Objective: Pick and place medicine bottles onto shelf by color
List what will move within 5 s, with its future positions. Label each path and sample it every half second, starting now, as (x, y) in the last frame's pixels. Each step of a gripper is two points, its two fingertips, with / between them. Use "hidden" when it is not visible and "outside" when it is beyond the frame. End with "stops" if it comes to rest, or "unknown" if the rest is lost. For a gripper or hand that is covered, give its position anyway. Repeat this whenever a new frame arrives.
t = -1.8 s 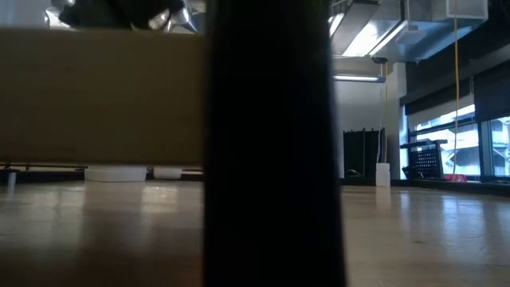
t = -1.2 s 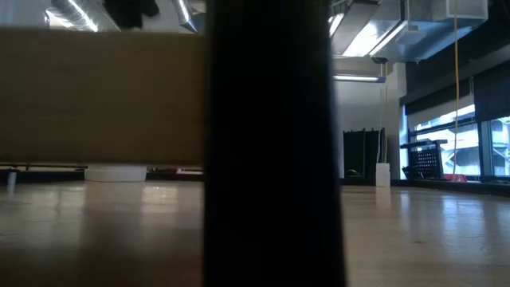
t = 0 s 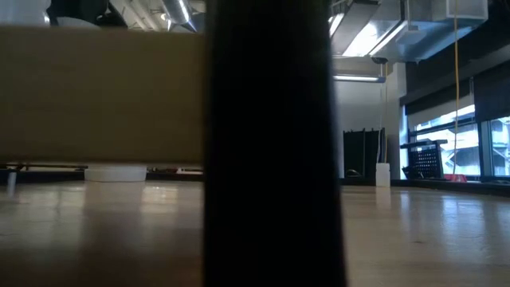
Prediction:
large white medicine bottle: (83, 53) (93, 46) (97, 41) (90, 44) (84, 50) stops
left gripper: (53, 32)/(124, 33) (55, 33)/(128, 32) (55, 33)/(130, 32) (53, 32)/(130, 33) (52, 30)/(129, 33) outside outside outside (180, 16)/(183, 3) (182, 26)/(192, 10) (182, 31)/(194, 17)
right gripper: outside outside outside outside outside outside outside outside (339, 109)/(353, 107) (369, 143)/(385, 141) (378, 159)/(394, 157)

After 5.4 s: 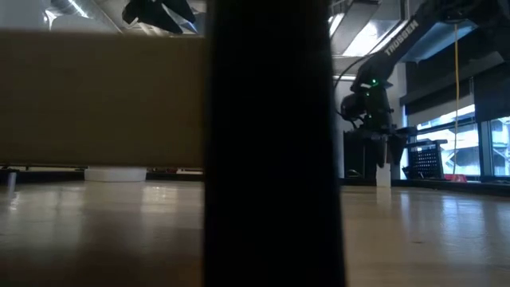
small white medicine bottle: (382, 175) (382, 175) (382, 175) (362, 169) hidden hidden hidden hidden hidden hidden hidden
left gripper: (182, 33)/(195, 22) (182, 33)/(195, 22) (182, 33)/(195, 22) (182, 33)/(195, 22) (180, 34)/(191, 22) (175, 24)/(183, 9) (169, 12)/(171, 2) (167, 12)/(170, 2) (155, 30)/(170, 21) (135, 60)/(171, 52) (154, 108)/(187, 103)
right gripper: (381, 168)/(396, 166) (375, 172)/(392, 171) (378, 173)/(390, 171) (341, 156)/(355, 155) (269, 101)/(286, 100) (239, 53)/(262, 52) (229, 39)/(256, 37) (225, 37)/(260, 35) outside outside outside

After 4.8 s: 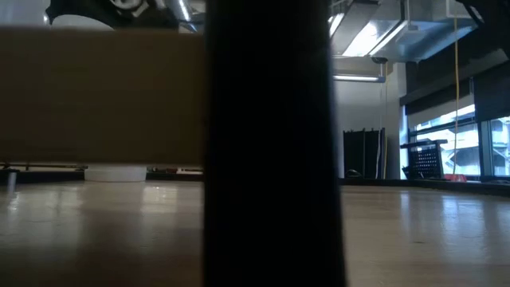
left gripper: (147, 92)/(183, 86) (163, 132)/(194, 128) (171, 155)/(196, 154) (175, 159)/(195, 159) (173, 147)/(193, 147) (149, 112)/(176, 112) (108, 72)/(142, 72) (76, 52)/(116, 52) (57, 40)/(100, 40) stops

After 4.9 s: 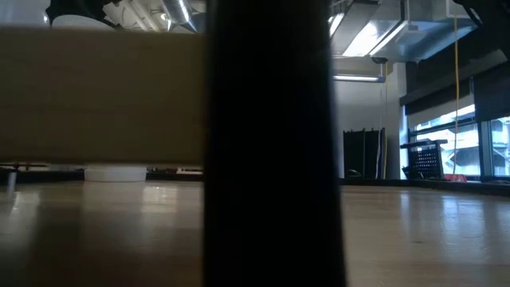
left gripper: (59, 40)/(102, 40) (62, 40)/(105, 40) (62, 40)/(105, 40) (62, 40)/(105, 40) (64, 43)/(108, 43) (64, 43)/(108, 43) (81, 46)/(125, 46) (86, 40)/(130, 40) (73, 19)/(115, 21) (59, 13)/(95, 16) (52, 14)/(83, 16)

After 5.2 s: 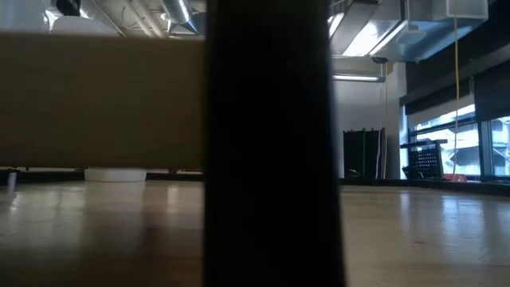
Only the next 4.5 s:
left gripper: (51, 14)/(80, 16) (51, 17)/(78, 16) (51, 21)/(84, 17) (51, 31)/(108, 23) (50, 32)/(94, 19) outside outside outside outside outside
right gripper: outside outside outside outside outside (408, 36)/(410, 32) (401, 59)/(404, 55) (398, 73)/(401, 69) stops

